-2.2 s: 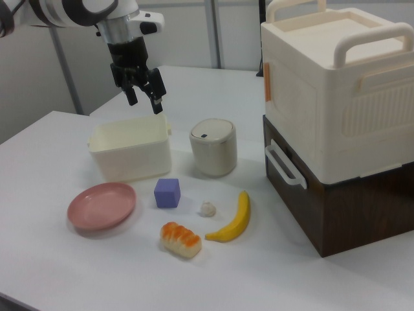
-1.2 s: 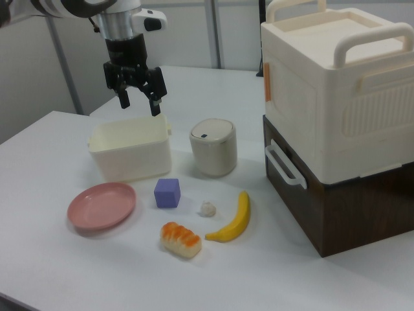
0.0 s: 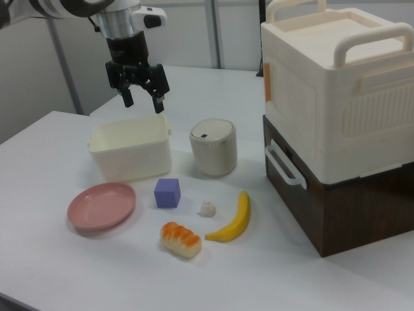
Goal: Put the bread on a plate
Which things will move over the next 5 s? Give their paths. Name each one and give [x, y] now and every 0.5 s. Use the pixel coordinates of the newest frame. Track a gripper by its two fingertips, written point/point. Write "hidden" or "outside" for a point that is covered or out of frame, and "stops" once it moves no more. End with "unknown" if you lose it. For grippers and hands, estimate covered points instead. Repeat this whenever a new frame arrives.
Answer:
bread loaf: [180, 240] [180, 240] [180, 240] [180, 240] [180, 240] [180, 240] [180, 240] [181, 240] [181, 240] [182, 239] [177, 231]
gripper: [160, 112]/[132, 107] [163, 112]/[134, 111] [163, 113]/[133, 112] [163, 122]/[133, 126] [175, 152]/[140, 157] [189, 171]/[155, 177] [197, 196]/[163, 206] [199, 214]/[167, 227] [206, 230]/[174, 245] [204, 244]/[184, 253] [195, 250]/[193, 251]

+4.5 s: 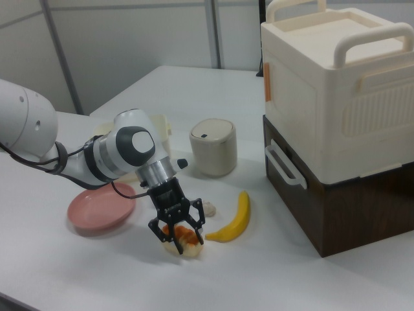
bread loaf: [182, 240] [178, 231] [173, 223] [148, 214] [113, 205] [103, 203] stops
gripper: [204, 243]/[183, 253] [195, 250]/[193, 251] [191, 240]/[189, 240] [140, 206]/[138, 207] [109, 204]/[107, 204] [109, 208]/[108, 208] [113, 203]/[104, 207] [124, 183]/[96, 194] [155, 118]/[127, 115] [168, 108]/[141, 99] [155, 99]/[127, 89]

